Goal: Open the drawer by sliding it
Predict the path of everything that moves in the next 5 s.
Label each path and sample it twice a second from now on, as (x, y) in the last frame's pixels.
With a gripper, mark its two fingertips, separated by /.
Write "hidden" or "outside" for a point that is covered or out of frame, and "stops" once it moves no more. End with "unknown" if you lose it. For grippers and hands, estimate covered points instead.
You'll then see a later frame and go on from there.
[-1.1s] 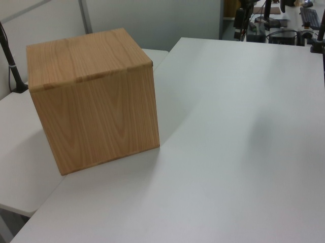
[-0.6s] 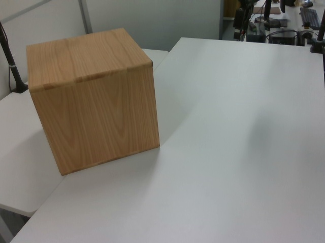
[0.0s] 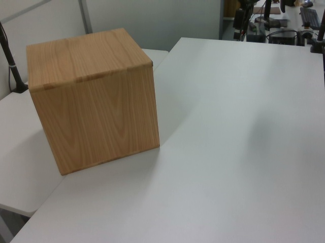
gripper: (243, 30)/(236, 39) (243, 30)/(237, 39) (238, 28)/(234, 38) (214, 38)/(201, 33) (181, 55)/(172, 49) (155, 65)/(148, 60) (157, 63)/(145, 53) (152, 60)/(143, 52) (144, 65)/(140, 61) stops

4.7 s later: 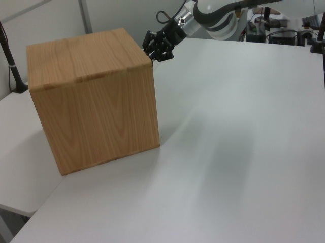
wooden drawer: hidden (105, 74) (109, 73) (116, 72) (125, 70) (136, 67) (149, 64) (162, 61) (173, 58) (176, 58) (178, 59)
wooden cabinet: (94, 99) (94, 99) (95, 98) (96, 98) (99, 97) stops
gripper: (143, 64)/(140, 62) (144, 64)/(141, 61) (147, 63)/(145, 60) (154, 61)/(152, 59) (165, 57)/(163, 55) (173, 55)/(171, 54) (185, 53)/(183, 51) (199, 50)/(197, 49) (210, 46)/(208, 45) (216, 41)/(211, 39) (224, 31)/(214, 26)

